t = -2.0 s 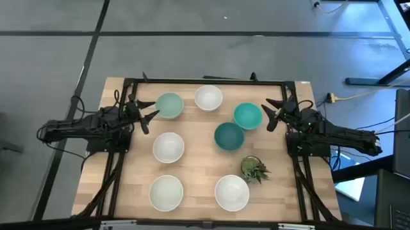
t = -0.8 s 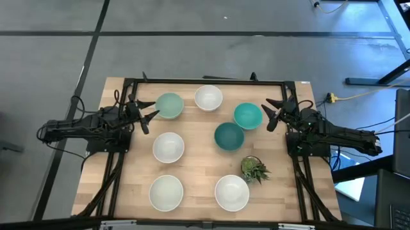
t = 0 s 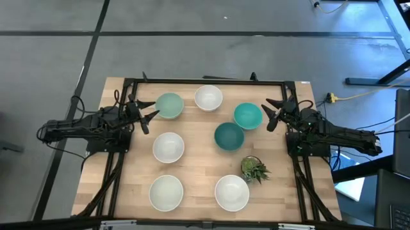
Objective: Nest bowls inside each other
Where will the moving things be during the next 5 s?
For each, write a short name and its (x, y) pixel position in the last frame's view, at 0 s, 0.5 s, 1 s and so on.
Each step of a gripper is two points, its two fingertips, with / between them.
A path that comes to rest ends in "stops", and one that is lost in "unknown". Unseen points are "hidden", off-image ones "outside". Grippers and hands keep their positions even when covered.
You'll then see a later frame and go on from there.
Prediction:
robot's right gripper: (262, 105)/(266, 99) (262, 104)/(266, 99) (268, 95)/(272, 89) (270, 93)/(274, 88) (257, 108)/(260, 101) (260, 121)/(263, 116) (258, 134)/(259, 127) (256, 132)/(255, 125) (252, 133)/(252, 126) (251, 130)/(251, 129) (253, 128)/(253, 128)

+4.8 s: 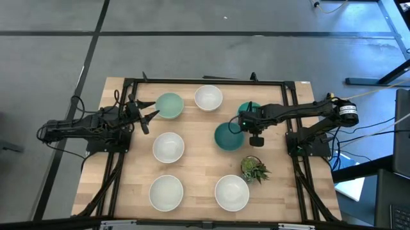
turquoise bowl: (250, 115) (249, 111) (240, 121) (232, 131) (230, 135) stops
robot's right gripper: (251, 129)/(251, 129) (247, 125)/(247, 125) (239, 131)/(239, 131) (234, 146)/(234, 145) (229, 149)/(229, 147) (225, 144)/(224, 136) (236, 113)/(238, 102) (242, 106)/(246, 96) (242, 107)/(247, 97) (242, 106)/(246, 96) (243, 100)/(249, 92)

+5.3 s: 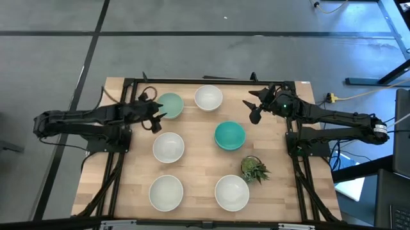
pale green bowl: (169, 105) (169, 105) (169, 105) (169, 101) (177, 97) (206, 109) (226, 122) (228, 129) stops
robot's left gripper: (164, 106)/(167, 114) (167, 114)/(170, 121) (166, 114)/(167, 120) (167, 118)/(167, 118) (183, 108)/(183, 109) (205, 126)/(205, 126) (226, 138)/(226, 138) (226, 143)/(226, 143) (229, 141)/(229, 143) (234, 139)/(233, 148) (234, 125)/(233, 135)
robot's right gripper: (243, 101)/(248, 92) (243, 102)/(248, 93) (243, 102)/(248, 93) (243, 102)/(248, 93) (243, 102)/(248, 93) (243, 101)/(248, 93) (244, 104)/(249, 96) (245, 106)/(250, 97) (245, 106)/(250, 97) (244, 105)/(249, 96) (246, 111)/(248, 101)

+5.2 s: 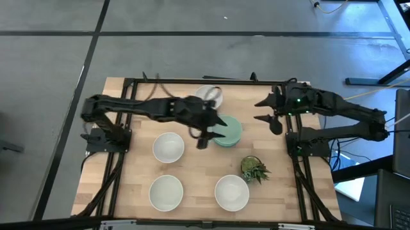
white bowl: (232, 193) (232, 193) (232, 193) (232, 193) (232, 193) (232, 193) (231, 193) (230, 191) (225, 168) (223, 139) (227, 126)
robot's left gripper: (226, 125)/(224, 135) (196, 127)/(195, 136) (187, 129)/(185, 138) (183, 135)/(181, 144) (182, 138)/(179, 147) stops
robot's right gripper: (254, 118)/(255, 107) (253, 142)/(252, 131) (239, 170)/(238, 160) (235, 180)/(235, 171) (233, 182)/(233, 174) (233, 183)/(234, 175) (233, 179)/(233, 178) (233, 176)/(233, 176) (228, 153)/(228, 153) (222, 118)/(222, 118) (227, 111)/(227, 111)

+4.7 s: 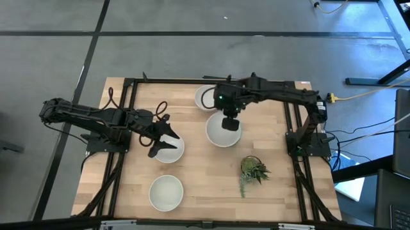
robot's left gripper: (180, 139)/(177, 147) (180, 136)/(178, 145) (181, 132)/(180, 141) (181, 132)/(180, 141) (181, 125)/(181, 134) (182, 121)/(183, 130) (192, 106)/(193, 115) (202, 106)/(201, 114) stops
robot's right gripper: (225, 114)/(225, 114) (230, 111)/(230, 111) (230, 116)/(230, 116) (230, 118)/(231, 115) (226, 111)/(226, 104) (245, 101)/(246, 93) (248, 106)/(249, 99) stops

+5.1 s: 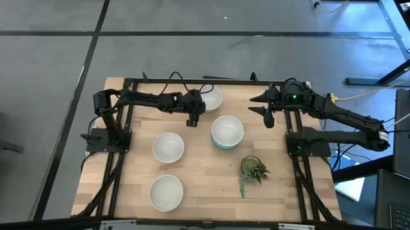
white bowl: (208, 98) (203, 96) (199, 92) (217, 91) (224, 116) (226, 121) (228, 125) (231, 129) stops
robot's left gripper: (202, 106)/(202, 113) (202, 109)/(202, 110) (202, 105)/(202, 105) (216, 107)/(216, 107) (222, 130)/(222, 130) (225, 138)/(225, 138) (227, 144)/(227, 144) (231, 140)/(231, 141) (232, 139)/(230, 146) (231, 124)/(230, 133) (207, 115)/(206, 123)

